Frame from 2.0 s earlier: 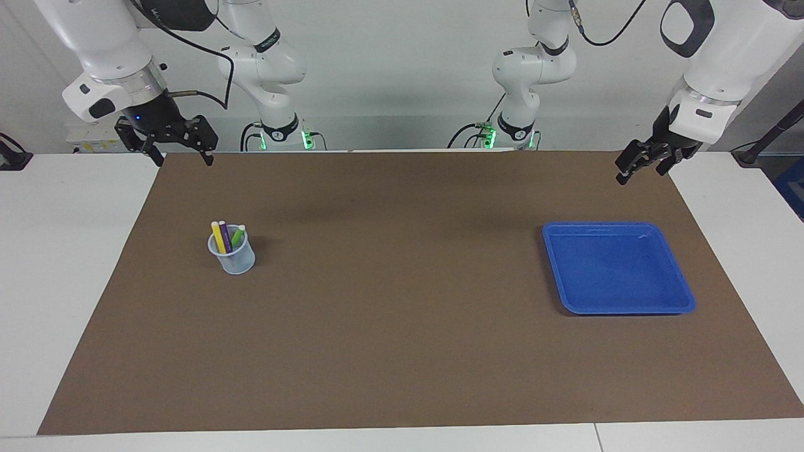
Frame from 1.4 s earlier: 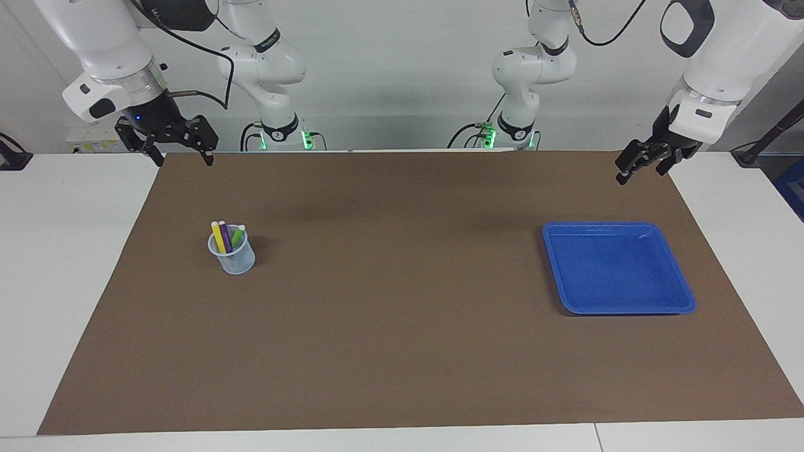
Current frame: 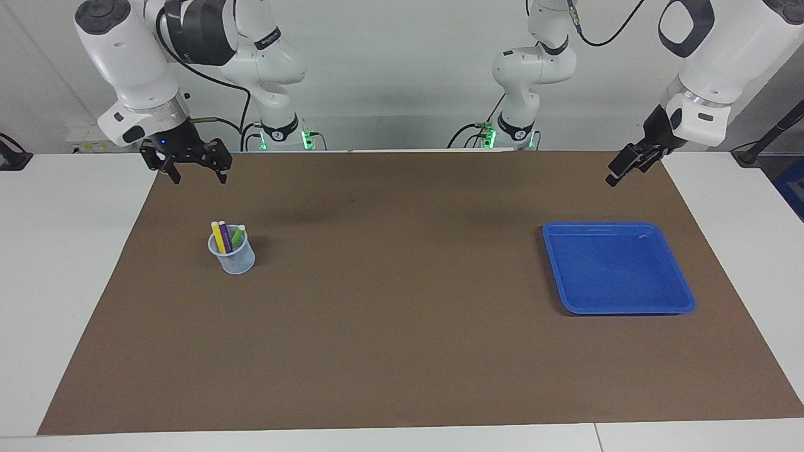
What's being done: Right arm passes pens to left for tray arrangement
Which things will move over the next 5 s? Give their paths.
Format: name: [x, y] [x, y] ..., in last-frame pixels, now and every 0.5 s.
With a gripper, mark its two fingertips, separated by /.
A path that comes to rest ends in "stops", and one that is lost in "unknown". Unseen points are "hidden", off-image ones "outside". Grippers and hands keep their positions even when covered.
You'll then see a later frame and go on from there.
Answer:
robot's left gripper: [613, 182]/[642, 169] [614, 177]/[639, 161] [604, 179]/[623, 158] [593, 177]/[609, 155] [582, 177]/[596, 153] [557, 180]/[571, 155] [546, 182]/[559, 157] [536, 183]/[549, 160] [535, 182]/[547, 159] stops
robot's right gripper: [179, 180]/[222, 180] [192, 198]/[233, 197] [206, 211]/[246, 209] [218, 228]/[257, 227] [225, 233]/[262, 232] [222, 226]/[259, 225] [223, 228]/[260, 227] [225, 234]/[255, 233] [231, 235]/[250, 234] [232, 234]/[243, 234] [231, 231]/[239, 231]

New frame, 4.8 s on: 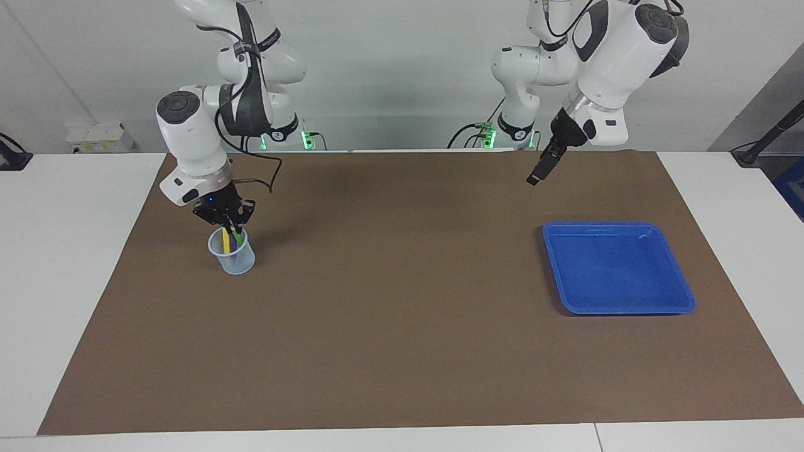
green pen: [237, 244] [237, 242] [234, 233] [221, 208] [241, 197] [261, 186] [302, 177] [348, 169] [392, 162] [407, 154] [410, 152]
robot's left gripper: [532, 182]/[545, 159] [529, 181]/[542, 159] [528, 182]/[542, 159] [528, 182]/[541, 159] [527, 181]/[540, 159] [522, 180]/[534, 158] [518, 179]/[527, 156] [502, 182]/[498, 154] [452, 169]/[444, 142] [425, 165]/[411, 139] [420, 163]/[406, 140]
robot's right gripper: [231, 232]/[239, 232] [231, 229]/[239, 229] [224, 222]/[232, 222] [210, 199]/[219, 199] [204, 180]/[212, 181] [242, 174]/[250, 173] [284, 165]/[291, 163] [331, 158]/[337, 155] [375, 152]/[381, 148] [390, 145]/[396, 140] [392, 144]/[398, 139]

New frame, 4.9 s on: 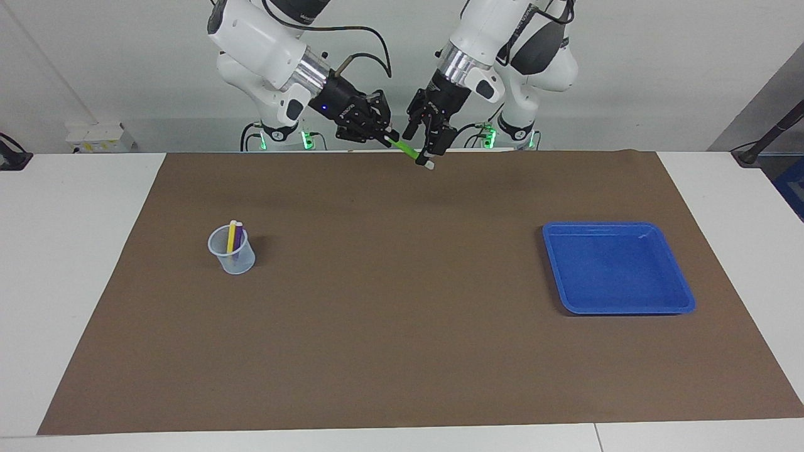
green pen: [410, 152] [410, 152] [411, 151] [411, 151] [411, 151] [411, 151] [408, 149] [435, 161] [503, 178] [572, 193] [610, 222]
robot's left gripper: [420, 163]/[406, 139] [417, 161]/[406, 143] [414, 160]/[406, 145] [412, 158]/[409, 152] [411, 157]/[409, 153] [411, 157]/[409, 153] [405, 154]/[404, 150] [421, 166]/[421, 161] [501, 185]/[502, 181] [583, 196]/[587, 194] [605, 226]/[611, 225]
robot's right gripper: [392, 144]/[398, 139] [392, 144]/[398, 139] [393, 143]/[399, 138] [393, 142]/[399, 138] [393, 143]/[399, 139] [393, 143]/[399, 138] [386, 146]/[403, 133] [376, 148]/[405, 126] [339, 169]/[374, 154] [289, 183]/[328, 175] [255, 190]/[296, 184]

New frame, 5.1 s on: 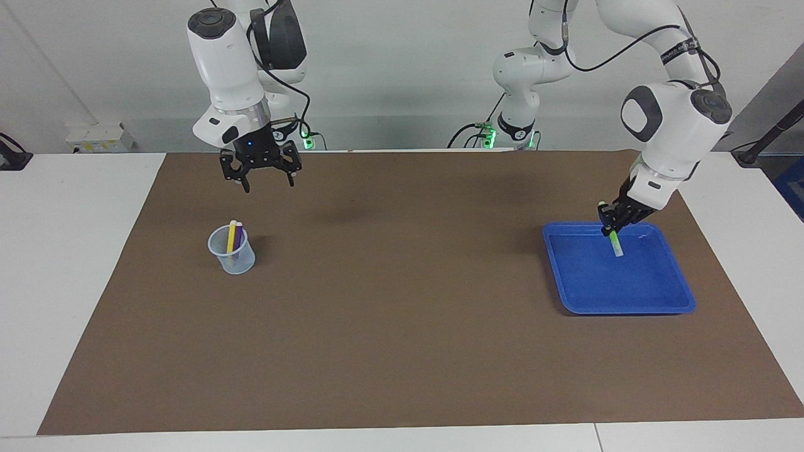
green pen: [612, 231] [637, 245] [648, 261] [651, 267] stops
robot's left gripper: [607, 233]/[613, 232] [633, 249]/[639, 248] [645, 264]/[651, 264] [649, 269]/[655, 269] [642, 269]/[662, 268] [642, 261]/[669, 260] [609, 240]/[641, 235] [558, 214]/[584, 202] [502, 195]/[522, 176] [463, 183]/[482, 162] [452, 181]/[467, 157]
robot's right gripper: [250, 190]/[291, 184] [231, 191]/[271, 187] [217, 199]/[257, 194] [221, 207]/[260, 202] [218, 218]/[256, 214] [222, 228]/[256, 223] [228, 229]/[251, 226] [230, 229]/[246, 227] [227, 227]/[239, 225] stops

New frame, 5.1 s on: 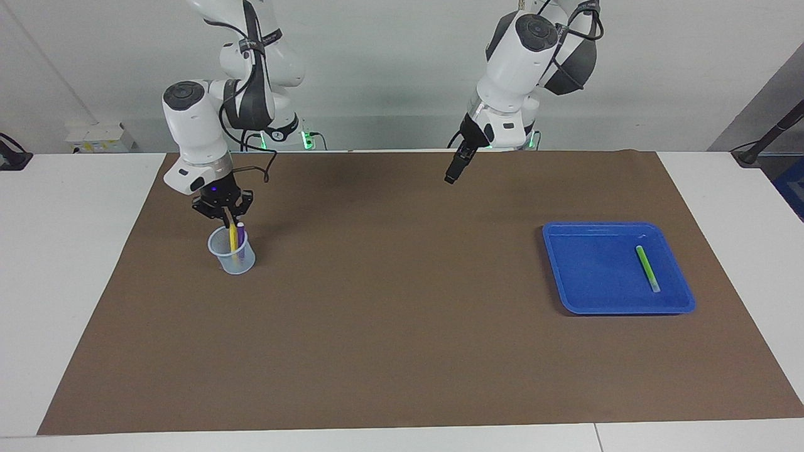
yellow pen: [234, 242] [231, 238] [227, 226] [224, 209] [233, 196] [275, 188] [309, 179] [332, 170] [354, 161] stops
robot's left gripper: [450, 181]/[464, 157] [445, 186]/[454, 161] [445, 187]/[454, 162] [443, 188]/[452, 163] [442, 190]/[449, 166] [436, 193]/[441, 169] [424, 191]/[428, 169] [388, 173]/[394, 154] [356, 153]/[356, 134] [351, 160]/[351, 144] [351, 159]/[351, 150]
robot's right gripper: [229, 226]/[236, 225] [227, 221]/[234, 220] [221, 209]/[229, 208] [215, 190]/[223, 189] [221, 175]/[229, 174] [264, 167]/[271, 165] [297, 159]/[303, 155] [322, 150]/[328, 145] [335, 144]/[340, 138] stops

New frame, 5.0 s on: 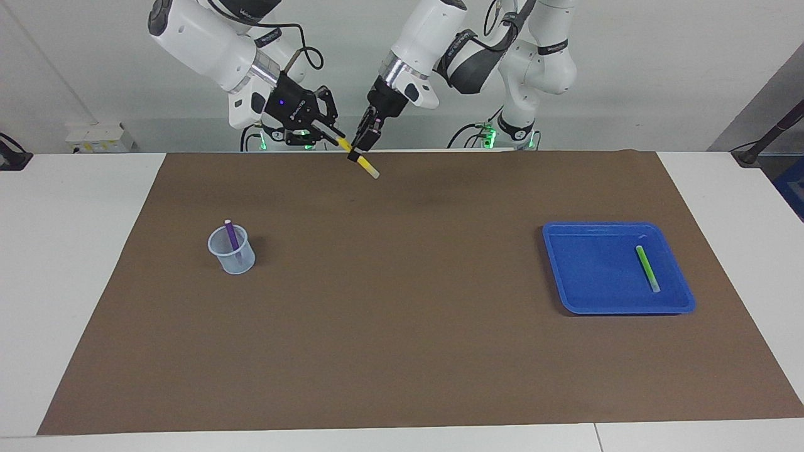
yellow pen: [357, 157] [358, 157] [358, 157] [366, 162] [418, 188] [497, 210] [565, 223] [614, 248] [622, 265] [626, 270] [623, 272]
robot's left gripper: [351, 159]/[351, 151] [352, 158]/[352, 155] [352, 158]/[352, 155] [353, 161]/[354, 158] [406, 190]/[409, 187] [491, 212]/[495, 208] [559, 223]/[564, 220] [610, 244]/[617, 243] [612, 267]/[618, 267] [622, 266]/[628, 266] [618, 269]/[625, 269]
robot's right gripper: [338, 143]/[343, 137] [338, 142]/[343, 136] [338, 142]/[344, 136] [329, 149]/[351, 124] [310, 158]/[339, 129] [273, 172]/[308, 150] [239, 184]/[278, 168] [225, 192]/[265, 180] [214, 199]/[254, 191] [212, 208]/[251, 201] [213, 215]/[250, 209]

